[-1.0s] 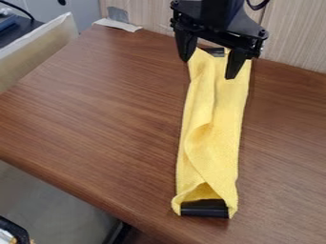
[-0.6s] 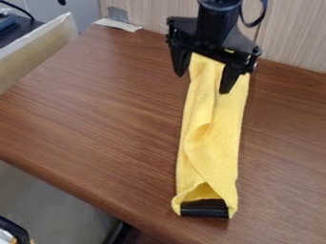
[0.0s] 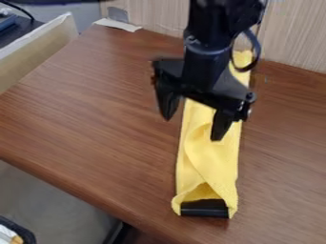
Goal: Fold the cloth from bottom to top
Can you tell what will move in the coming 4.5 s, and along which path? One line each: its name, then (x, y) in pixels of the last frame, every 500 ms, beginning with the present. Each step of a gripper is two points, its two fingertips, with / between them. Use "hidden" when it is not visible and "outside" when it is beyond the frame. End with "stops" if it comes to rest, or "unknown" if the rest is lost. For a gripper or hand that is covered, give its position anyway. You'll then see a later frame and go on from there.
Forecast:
yellow cloth with black ends: (211, 132) (212, 133) (213, 135) (212, 136) (206, 135) (216, 114) (219, 97) (221, 81) stops
black robot gripper: (168, 120)/(215, 140) (151, 159)/(196, 178) (166, 182)/(201, 204) (178, 197)/(198, 214) (169, 195)/(177, 207) (187, 147)/(196, 159) (201, 117)/(210, 126) (216, 87)/(224, 93) (215, 83)/(226, 89) (208, 85)/(224, 92)

